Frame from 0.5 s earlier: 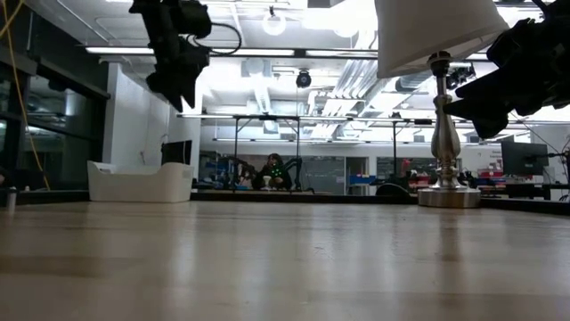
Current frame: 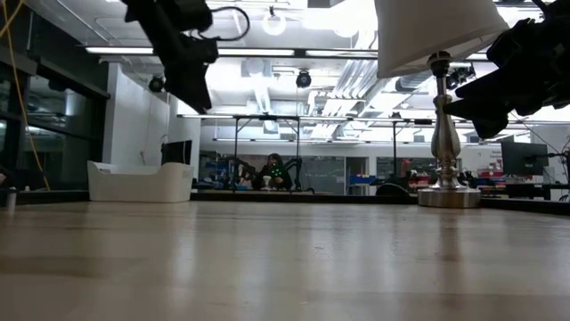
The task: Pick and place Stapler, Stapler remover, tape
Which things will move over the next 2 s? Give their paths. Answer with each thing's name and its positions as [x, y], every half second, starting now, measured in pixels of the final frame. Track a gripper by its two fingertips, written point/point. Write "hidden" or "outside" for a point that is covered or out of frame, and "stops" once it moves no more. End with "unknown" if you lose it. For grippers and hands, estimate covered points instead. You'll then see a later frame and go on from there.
robot's left gripper: [206, 102]/[213, 97] [172, 92]/[171, 86] [150, 65]/[139, 60] [161, 70]/[155, 66] [162, 76]/[157, 75]

